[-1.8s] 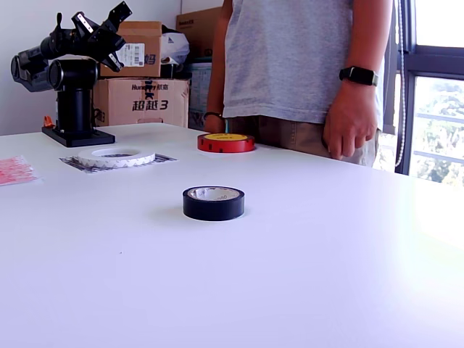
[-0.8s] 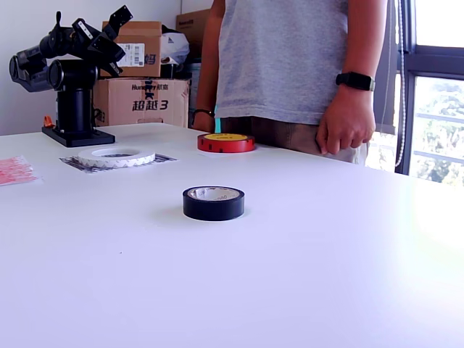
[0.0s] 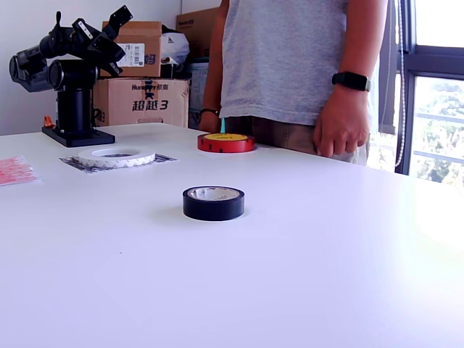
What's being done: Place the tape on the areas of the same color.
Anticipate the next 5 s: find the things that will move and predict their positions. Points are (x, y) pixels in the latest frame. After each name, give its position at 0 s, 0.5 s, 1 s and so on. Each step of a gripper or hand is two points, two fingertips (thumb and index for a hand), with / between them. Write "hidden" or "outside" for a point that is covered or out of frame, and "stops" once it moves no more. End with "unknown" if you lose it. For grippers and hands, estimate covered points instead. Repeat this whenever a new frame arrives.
black robot gripper: (116, 75)/(121, 71) (116, 75)/(121, 71) (116, 75)/(121, 71) (117, 68)/(122, 64) (121, 40)/(126, 36) outside outside (130, 16)/(136, 12) (139, 54)/(146, 51) (170, 81)/(177, 79) (194, 100)/(202, 99)
hand with watch on the right: (318, 153)/(326, 156) (180, 59)/(181, 77) (195, 82)/(200, 99) (234, 110)/(242, 124) (325, 144)/(337, 153) (298, 140)/(309, 149) (285, 126)/(294, 138) (329, 146)/(339, 153) (338, 153)/(348, 159) stops

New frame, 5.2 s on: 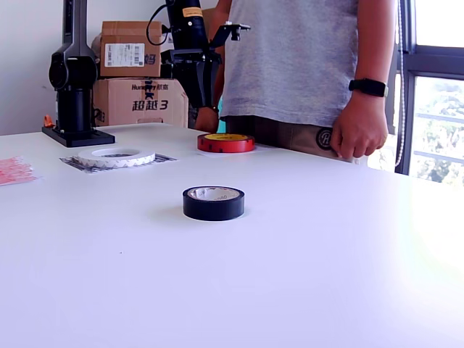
red tape roll: (226, 143) (226, 143) (226, 143) (226, 143) (226, 143) (226, 143) (225, 143) (231, 112) (175, 74) (60, 64) (6, 88)
black robot gripper: (199, 107)/(209, 106) (213, 127)/(225, 125) (208, 135)/(221, 132) (204, 139)/(217, 136) (203, 143)/(216, 140) (204, 150)/(217, 146) (206, 150)/(215, 147) (212, 117)/(221, 115) (146, 79)/(159, 75) (42, 68)/(45, 68) outside
hand with bracelet on the left: (215, 142)/(206, 149) (222, 144)/(213, 150) (230, 148)/(221, 155) (229, 149)/(220, 156) (229, 149)/(220, 156) (233, 150)/(224, 157) (233, 150)/(225, 157) (230, 149)/(221, 155) (227, 147)/(218, 154) (234, 148)/(224, 155) (253, 147)/(242, 155)
hand with watch on the right: (336, 152)/(347, 158) (344, 152)/(354, 157) (353, 150)/(364, 155) (356, 150)/(366, 154) (356, 150)/(365, 153) (357, 150)/(367, 153) (357, 151)/(367, 154) (357, 152)/(368, 155) (357, 152)/(366, 156) (375, 154)/(385, 157) (401, 170)/(414, 176)

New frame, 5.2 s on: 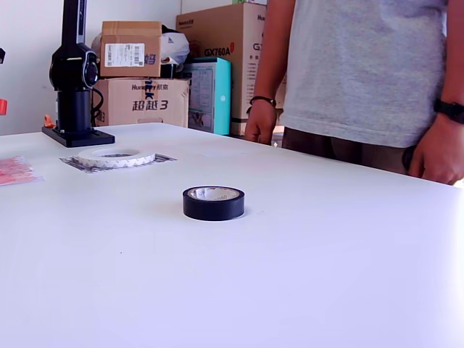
red tape roll: (1, 107) (1, 142) (3, 152) (6, 159) (4, 165) (4, 169) stops
black robot gripper: outside outside outside outside outside outside outside (9, 75)/(41, 80) (32, 85)/(60, 89) (54, 95)/(79, 98) (63, 117)/(86, 120)
hand with bracelet on the left: (265, 146)/(252, 154) (308, 154)/(297, 161) (314, 153)/(300, 161) (320, 154)/(298, 160) (315, 154)/(293, 159) (314, 156)/(295, 161) (315, 158)/(299, 164) (320, 157)/(303, 163) (331, 159)/(313, 163) (342, 160)/(322, 163) (340, 158)/(320, 161)

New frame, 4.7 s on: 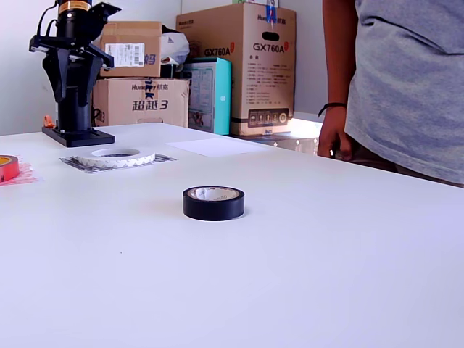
white tape roll: (116, 157) (116, 157) (116, 157) (116, 157) (116, 157) (116, 157) (116, 157) (116, 156) (115, 117) (190, 67) (222, 111)
black robot gripper: (59, 102)/(83, 106) (65, 127)/(88, 129) (68, 146)/(89, 147) (70, 146)/(93, 146) (72, 146)/(96, 146) (75, 158)/(98, 157) (75, 161)/(98, 159) (79, 160)/(95, 159) (68, 125)/(86, 124) (157, 69)/(172, 67) (202, 117)/(213, 114)
hand with bracelet on the left: (344, 160)/(324, 163) (338, 157)/(318, 160) (325, 157)/(308, 160) (317, 156)/(302, 161) (311, 155)/(297, 161) (309, 154)/(296, 160) (310, 154)/(297, 160) (312, 154)/(299, 160) (315, 155)/(304, 161) (312, 155)/(300, 161) (314, 155)/(299, 161)

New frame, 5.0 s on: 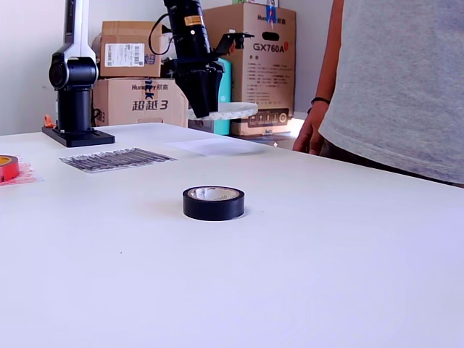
white tape roll: (222, 111) (217, 134) (217, 135) (214, 138) (216, 137) (219, 136) (220, 145) stops
black robot gripper: (202, 117)/(213, 114) (197, 140)/(209, 137) (201, 141)/(212, 138) (198, 144)/(209, 141) (200, 143)/(211, 140) (203, 142)/(213, 139) (201, 138)/(213, 135) (192, 104)/(209, 102) (176, 65)/(198, 65) (138, 25)/(165, 27) (133, 5)/(165, 9)
hand with bracelet on the left: (314, 155)/(299, 161) (316, 156)/(302, 162) (317, 156)/(303, 162) (316, 156)/(302, 162) (314, 155)/(300, 161) (311, 155)/(298, 160) (310, 154)/(298, 160) (309, 154)/(296, 159) (306, 152)/(294, 157) (277, 147)/(263, 151) (216, 121)/(214, 130)
hand with watch on the right: outside outside outside outside outside outside outside outside outside (438, 185)/(451, 195) (384, 163)/(395, 165)

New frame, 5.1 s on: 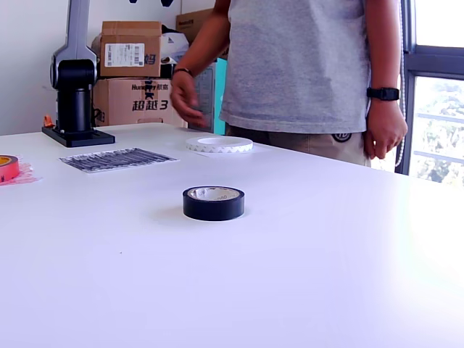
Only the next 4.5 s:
black robot gripper: (133, 2)/(167, 6) (148, 50)/(185, 52) (152, 102)/(190, 102) (156, 137)/(195, 135) (161, 171)/(199, 167) (161, 195)/(200, 190) (177, 194)/(214, 189) (172, 201)/(209, 197) (174, 205)/(204, 202) (172, 211)/(192, 207)
hand with bracelet on the left: (202, 115)/(204, 125) (118, 64)/(104, 80) (132, 75)/(119, 87) (154, 91)/(147, 104) (177, 107)/(176, 121) (174, 112)/(171, 126) (179, 114)/(176, 127) (177, 113)/(174, 126) stops
hand with watch on the right: (370, 157)/(381, 158) (353, 149)/(362, 149) (345, 149)/(354, 148) (345, 149)/(354, 149) (344, 150)/(354, 150) (343, 150)/(351, 150) (342, 150)/(351, 149) (342, 150)/(351, 149) (340, 151)/(348, 150) (338, 151)/(346, 151)

